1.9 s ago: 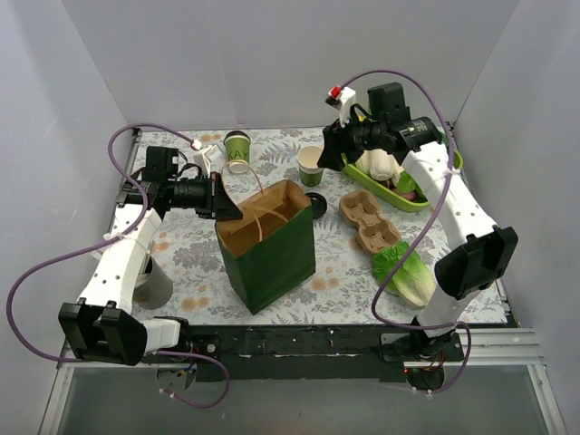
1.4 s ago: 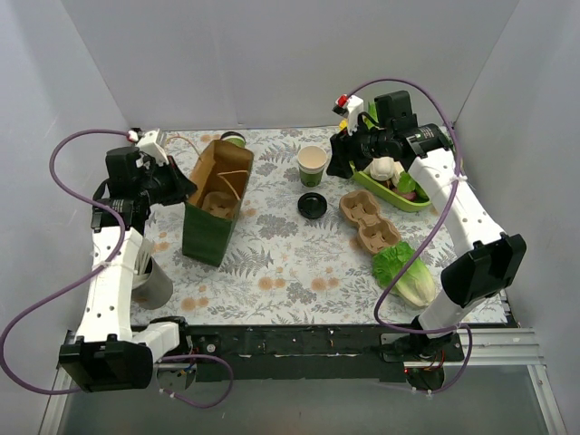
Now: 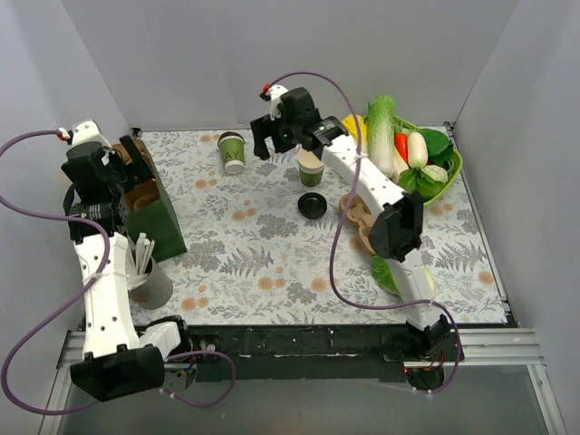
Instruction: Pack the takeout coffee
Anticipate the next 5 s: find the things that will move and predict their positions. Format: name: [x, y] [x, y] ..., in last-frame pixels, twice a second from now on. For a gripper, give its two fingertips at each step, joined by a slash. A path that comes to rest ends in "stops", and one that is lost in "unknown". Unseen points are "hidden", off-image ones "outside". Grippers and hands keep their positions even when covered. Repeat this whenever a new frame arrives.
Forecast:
green coffee cup with black lid: [232, 152] [227, 153] [229, 153] [230, 153] [231, 153] [231, 153] [234, 155] [240, 176] [242, 209] [236, 199] [231, 189]
robot's left gripper: [105, 180]/[141, 162] [90, 157]/[135, 144] [149, 136]/[182, 129] [201, 139]/[230, 131] [210, 164]/[236, 156] [217, 163]/[242, 156] [224, 166]/[243, 161] [231, 167]/[246, 182] [231, 204]/[240, 231] [221, 191]/[233, 217] [214, 180]/[229, 205]
robot's right gripper: [256, 153]/[280, 141] [235, 161]/[259, 153] [251, 168]/[276, 160] [306, 144]/[334, 127] [322, 159]/[351, 141] [329, 164]/[357, 148] [329, 164]/[358, 148] [323, 176]/[339, 149] [299, 210]/[296, 173] [266, 200]/[273, 176] [251, 188]/[254, 165]

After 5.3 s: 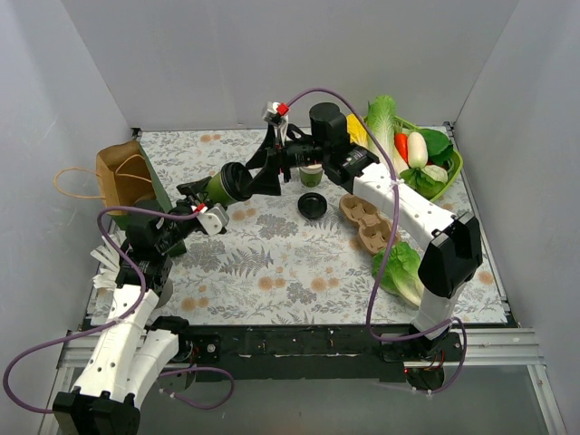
green coffee cup with black lid: [227, 184] [227, 183] [227, 182] [228, 182] [239, 175] [251, 168] [288, 159] [298, 168] [300, 175] [304, 175] [308, 173]
robot's left gripper: [212, 179]/[227, 203] [212, 178]/[227, 202] [212, 177]/[228, 201] [212, 176]/[228, 200] [213, 177]/[228, 201] [209, 173]/[228, 202] [130, 94]/[176, 104] [61, 151]/[106, 145] [71, 189]/[97, 184] [93, 209]/[116, 204] [114, 202]/[116, 201]
robot's right gripper: [243, 189]/[245, 166] [239, 187]/[242, 163] [236, 187]/[242, 161] [236, 187]/[241, 162] [237, 189]/[242, 166] [252, 177]/[259, 157] [306, 156]/[318, 137] [306, 168]/[318, 151] [308, 176]/[319, 160] [312, 175]/[325, 157] [314, 176]/[326, 157]

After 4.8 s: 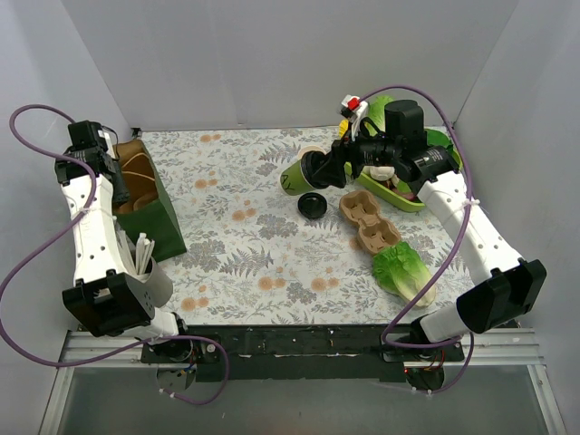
green paper bag: [145, 201] [163, 185] [187, 175] [228, 202] [249, 217] [262, 227] [270, 229] [279, 230] [279, 231] [282, 242] [284, 244]
green coffee cup with black lid: [304, 174] [312, 171] [319, 163] [313, 137] [295, 169] [284, 195] [283, 210] [282, 217] hidden hidden hidden
brown cardboard cup carrier: [150, 217] [164, 198] [190, 185] hidden hidden [260, 235] [267, 238] [273, 240] [274, 241] [274, 246] [273, 249]
robot's left gripper: [106, 207]/[117, 204] [126, 190]/[128, 190] [158, 179]/[159, 179] [201, 196]/[202, 197] [223, 208]/[224, 209] [233, 219]/[234, 220] [234, 216]/[238, 224] [238, 216]/[243, 225] [240, 214]/[246, 223] [246, 207]/[253, 216] [244, 185]/[254, 189]
robot's right gripper: [313, 175]/[325, 157] [317, 178]/[330, 159] [326, 167]/[341, 148] [327, 140]/[341, 114] [300, 186]/[301, 149] [300, 212]/[295, 173] [290, 224]/[283, 188] [299, 232]/[290, 199] [302, 243]/[292, 213] [305, 255]/[295, 225] [307, 253]/[297, 223]

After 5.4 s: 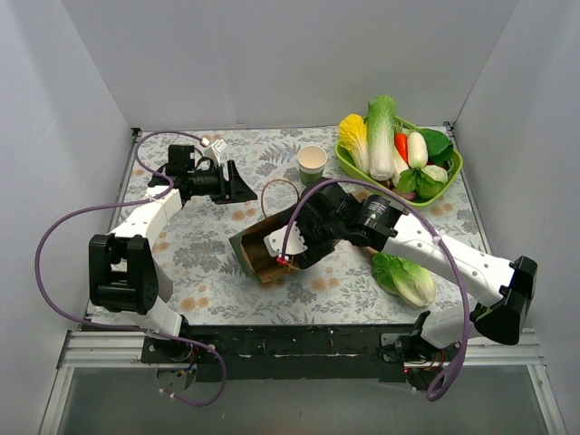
green paper bag: [283, 240] [283, 244] [282, 238] [279, 233] [277, 228] [277, 221] [278, 216] [280, 214] [282, 212] stops
brown cardboard cup carrier: [273, 249] [273, 248] [273, 246] [272, 242] [272, 237] [273, 233] [275, 230] [276, 228] hidden hidden hidden
robot's left gripper: [247, 199]/[257, 196] [249, 199]/[258, 197] [251, 206]/[259, 203] [225, 154]/[236, 162] [219, 153]/[226, 169] [251, 201]/[253, 211] [262, 205]/[264, 215] [254, 201]/[257, 210] [268, 176]/[271, 189] [269, 184]/[275, 198] [276, 191]/[276, 192]
robot's right gripper: [306, 245]/[294, 217] [304, 243]/[291, 217] [301, 239]/[289, 212] [300, 240]/[291, 212] [295, 229]/[291, 202] [291, 225]/[291, 200] [294, 222]/[298, 197] [297, 222]/[299, 197] [293, 216]/[295, 191] stops

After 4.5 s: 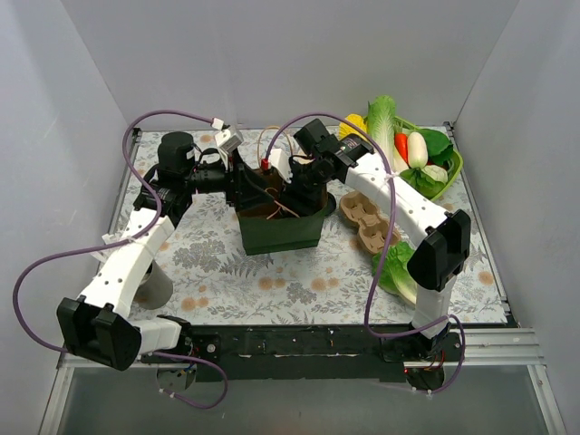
green paper bag: [282, 210] [282, 210] [283, 209] [283, 206] [283, 205] [283, 204] [283, 208] [282, 213] [285, 223] [290, 237] [296, 251]
robot's left gripper: [269, 185]/[275, 198] [276, 191]/[276, 192] [274, 201]/[274, 202] [268, 200]/[271, 205] [268, 193]/[275, 200] [276, 196]/[277, 198] [276, 197]/[276, 198] [270, 203]/[271, 204] [259, 187]/[265, 204] [213, 148]/[236, 164] [244, 182]/[260, 192]
robot's right gripper: [292, 218]/[297, 195] [292, 218]/[297, 195] [294, 215]/[300, 192] [293, 215]/[299, 193] [293, 214]/[299, 192] [293, 214]/[300, 192] [293, 211]/[300, 189] [300, 217]/[306, 195] [299, 230]/[301, 206] [310, 248]/[307, 221] [315, 262]/[308, 233]

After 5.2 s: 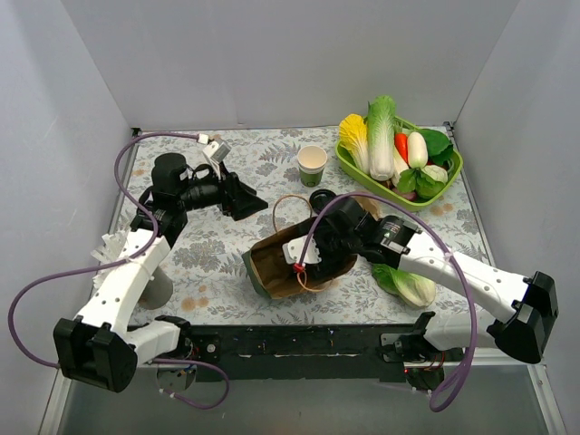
green paper bag: [298, 257] [297, 255] [296, 252] [295, 251] [298, 255] [298, 255] [297, 252] [296, 248] stops
robot's left gripper: [256, 192]/[267, 203] [259, 195]/[264, 214] [268, 211]/[269, 228] [281, 227]/[281, 228] [284, 225]/[284, 227] [284, 226]/[284, 227] [286, 224]/[286, 226] stops

